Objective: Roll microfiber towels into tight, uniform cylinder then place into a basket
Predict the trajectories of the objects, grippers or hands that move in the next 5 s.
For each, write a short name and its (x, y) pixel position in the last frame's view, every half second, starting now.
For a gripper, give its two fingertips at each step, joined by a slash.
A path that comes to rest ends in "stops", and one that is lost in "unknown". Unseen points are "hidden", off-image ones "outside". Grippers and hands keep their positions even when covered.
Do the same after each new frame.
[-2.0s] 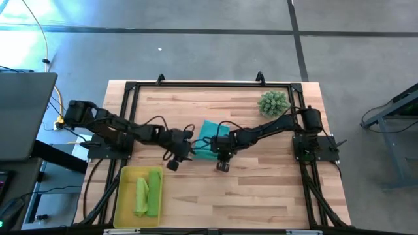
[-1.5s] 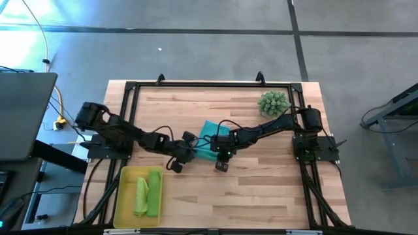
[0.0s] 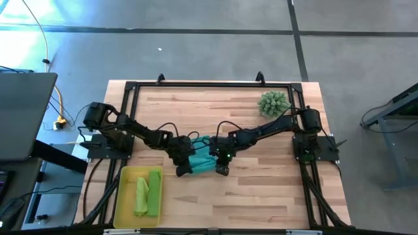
robot's right gripper: (216, 167)/(217, 164) (217, 164)/(216, 158) (217, 169)/(215, 163) (217, 170)/(216, 168) (216, 175)/(216, 174) (214, 172)/(214, 172) (218, 170)/(217, 167) (217, 172)/(215, 169) (215, 177)/(213, 174) (213, 176)/(210, 170) (210, 169)/(207, 163)

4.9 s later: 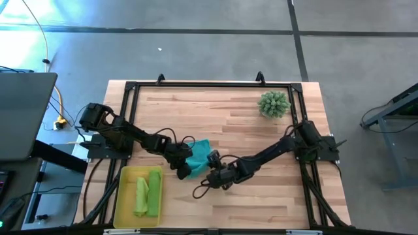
teal microfiber towel: (198, 159) (198, 159) (198, 159) (198, 159) (198, 159) (198, 159) (198, 158) (200, 158) (201, 160) (199, 169) (196, 169)
robot's left gripper: (188, 173)/(188, 174) (188, 173)/(188, 174) (188, 173)/(188, 174) (188, 174)/(188, 174) (189, 174)/(189, 175) (186, 174)/(186, 178) (189, 171)/(187, 177) (193, 170)/(191, 178) (193, 166)/(193, 172) (188, 184)/(188, 185) (184, 183)/(184, 183)
robot's right gripper: (210, 171)/(208, 165) (211, 169)/(208, 163) (209, 171)/(206, 165) (211, 169)/(208, 163) (213, 169)/(212, 164) (214, 169)/(214, 168) (213, 171)/(213, 171) (213, 174)/(213, 174) (212, 175)/(212, 175) (211, 180)/(211, 180) (212, 174)/(212, 171)

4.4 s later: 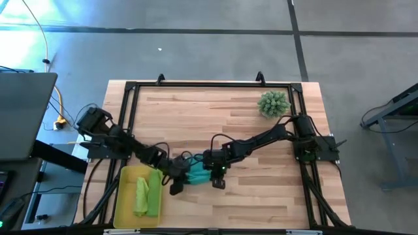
robot's left gripper: (188, 184)/(188, 184) (185, 183)/(185, 184) (184, 182)/(184, 182) (184, 183)/(184, 183) (184, 183)/(184, 183) (184, 183)/(185, 183) (182, 180)/(182, 183) (181, 177)/(180, 181) (184, 177)/(182, 184) (185, 175)/(183, 182) (183, 178)/(183, 179)
robot's right gripper: (212, 180)/(212, 180) (210, 176)/(210, 174) (214, 182)/(212, 177) (206, 189)/(203, 183) (204, 188)/(201, 181) (205, 180)/(202, 173) (207, 178)/(207, 175) (207, 179)/(207, 179) (204, 180)/(204, 180) stops

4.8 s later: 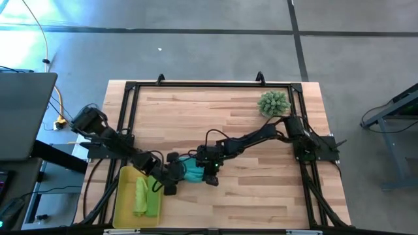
robot's left gripper: (184, 175)/(184, 180) (183, 185)/(183, 185) (179, 183)/(179, 184) (180, 182)/(180, 182) (180, 181)/(180, 181) (180, 181)/(180, 181) (180, 181)/(180, 181) (181, 181)/(181, 182) (180, 183)/(181, 183) (178, 180)/(178, 182) (178, 173)/(176, 178)
robot's right gripper: (203, 180)/(203, 180) (204, 173)/(204, 173) (211, 168)/(209, 162) (204, 183)/(202, 177) (203, 183)/(202, 178) (203, 182)/(202, 176) (200, 182)/(198, 175) (199, 176)/(197, 168) (200, 178)/(198, 170) (202, 171)/(202, 171) (205, 176)/(205, 176)

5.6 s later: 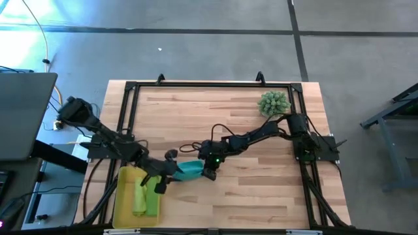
teal microfiber towel: (188, 170) (190, 169) (189, 168) (204, 150) (203, 152) (199, 154) stops
robot's left gripper: (184, 174)/(182, 180) (182, 170)/(180, 177) (182, 170)/(182, 172) (200, 154)/(200, 155) (197, 159)/(197, 160) (190, 161)/(190, 161) (188, 161)/(188, 162) (188, 161)/(188, 162) (188, 161)/(188, 162) (187, 161)/(187, 163) (175, 157)/(176, 162)
robot's right gripper: (204, 174)/(204, 174) (204, 175)/(204, 175) (203, 172)/(203, 172) (217, 153)/(218, 152) (217, 153)/(217, 153) (211, 154)/(212, 154) (210, 147)/(211, 144) (209, 160)/(208, 156) (208, 160)/(207, 153) (209, 158)/(208, 151) (208, 154)/(208, 154)

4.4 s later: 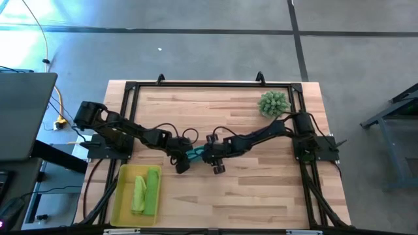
robot's left gripper: (188, 161)/(188, 163) (175, 157)/(176, 161) (187, 151)/(187, 156) (192, 155)/(191, 162) (187, 156)/(188, 162) (188, 157)/(188, 160) (188, 157)/(188, 160) (188, 158)/(189, 161) (191, 162)/(190, 168) (189, 157)/(189, 164) (199, 155)/(199, 162)

